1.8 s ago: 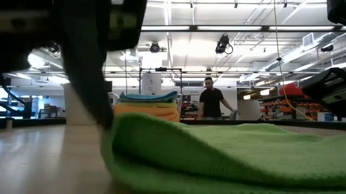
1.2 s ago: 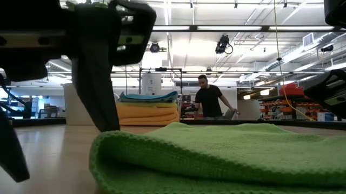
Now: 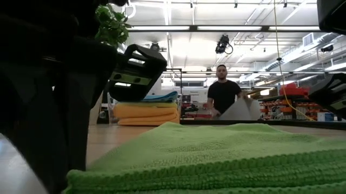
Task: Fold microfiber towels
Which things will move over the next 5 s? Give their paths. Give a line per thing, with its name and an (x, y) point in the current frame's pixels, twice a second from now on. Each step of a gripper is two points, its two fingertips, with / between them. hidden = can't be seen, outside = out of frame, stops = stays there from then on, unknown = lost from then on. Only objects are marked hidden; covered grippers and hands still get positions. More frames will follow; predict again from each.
green microfiber towel: (222, 161) (225, 117) (226, 108) (225, 133) (228, 135) (230, 136) (230, 136) (230, 137) (228, 137) (225, 137) (215, 136)
robot's left gripper: outside (108, 65)/(108, 65) (150, 17)/(150, 17) (148, 82)/(148, 82) (160, 100)/(160, 100) (164, 100)/(164, 98) (157, 92)/(157, 90) (153, 115)/(153, 114) (148, 139)/(148, 139) (158, 86)/(158, 85) (143, 139)/(143, 139)
robot's right gripper: outside outside outside (261, 99)/(262, 102) (280, 107)/(281, 109) (280, 108)/(281, 110) (289, 91)/(294, 101) (278, 99)/(278, 100) (281, 128)/(281, 128) (226, 79)/(226, 80) (198, 111)/(198, 111)

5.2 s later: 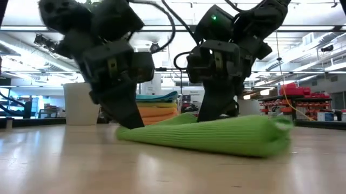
green microfiber towel: (208, 135) (199, 130) (199, 130) (184, 130) (170, 130) (166, 130) (161, 130) (157, 130) (157, 130) (154, 130) (153, 129)
robot's left gripper: (141, 140)/(141, 140) (171, 79)/(171, 78) (186, 91)/(186, 91) (183, 147)/(184, 146) (139, 69)/(139, 68) (132, 124)/(132, 123) (136, 102)/(136, 100) (115, 109)/(124, 101) (112, 135)/(129, 123) (111, 136)/(124, 129) (118, 132)/(119, 132)
robot's right gripper: (202, 122)/(202, 122) (195, 81)/(195, 82) (188, 101)/(188, 102) (211, 131)/(211, 131) (194, 84)/(194, 84) (211, 132)/(211, 132) (197, 102)/(198, 102) (207, 111)/(214, 119) (208, 117)/(219, 132) (196, 127)/(208, 140) (203, 134)/(204, 134)

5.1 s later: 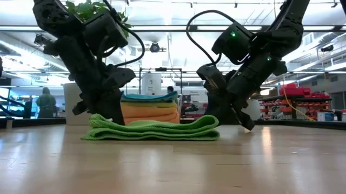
green microfiber towel: (152, 129) (162, 114) (155, 93) (148, 89) (146, 92) (145, 94) stops
robot's left gripper: (122, 131)/(123, 130) (133, 96)/(133, 96) (126, 74)/(127, 74) (128, 70)/(129, 70) (128, 83)/(128, 83) (128, 90)/(130, 90) (128, 84)/(132, 84) (138, 85)/(139, 85) (134, 98)/(135, 98) stops
robot's right gripper: (202, 132)/(203, 133) (189, 94)/(189, 94) (179, 70)/(179, 70) (177, 76)/(177, 76) (171, 87)/(171, 87) (173, 90)/(174, 91) (175, 82)/(180, 86) (166, 81)/(167, 81) (170, 88)/(171, 88) (173, 91)/(173, 91) (174, 93)/(174, 93)

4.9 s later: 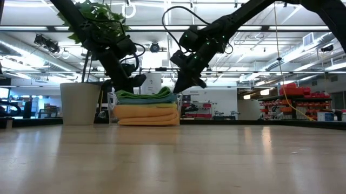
green microfiber towel: (143, 94) (143, 94) (143, 95) (145, 95) (147, 96) (149, 96) stops
clear bin of folded towels: (145, 109) (145, 109) (145, 109) (147, 109) (149, 109) (151, 109) stops
robot's left gripper: (134, 100)/(134, 100) (133, 100)/(134, 100) (133, 100)/(134, 100) (134, 100)/(134, 100) (142, 99)/(144, 99) (144, 97)/(145, 97) (138, 104)/(139, 104) (144, 95)/(145, 95) (141, 101)/(142, 101) (144, 85)/(144, 85) (141, 43)/(141, 43)
robot's right gripper: (173, 92)/(173, 92) (174, 92)/(175, 92) (171, 98)/(171, 98) (175, 87)/(175, 87) (162, 81)/(162, 81) (179, 97)/(179, 97) (177, 86)/(177, 86) (180, 99)/(180, 99) (173, 89)/(174, 89) (175, 87)/(175, 87) (195, 23)/(196, 23)

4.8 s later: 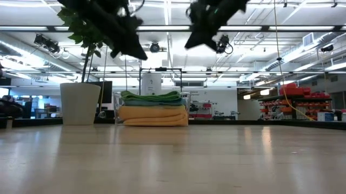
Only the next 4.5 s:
robot's left gripper: (147, 62)/(148, 61) (121, 5)/(121, 4) (100, 29)/(100, 29) (85, 41)/(85, 41) (70, 38)/(70, 38) (73, 47)/(69, 44) (75, 45)/(69, 39) stops
robot's right gripper: (184, 52)/(184, 53) outside (241, 36)/(241, 36) (257, 46)/(257, 46) (262, 60)/(262, 60) (270, 84)/(270, 85) stops

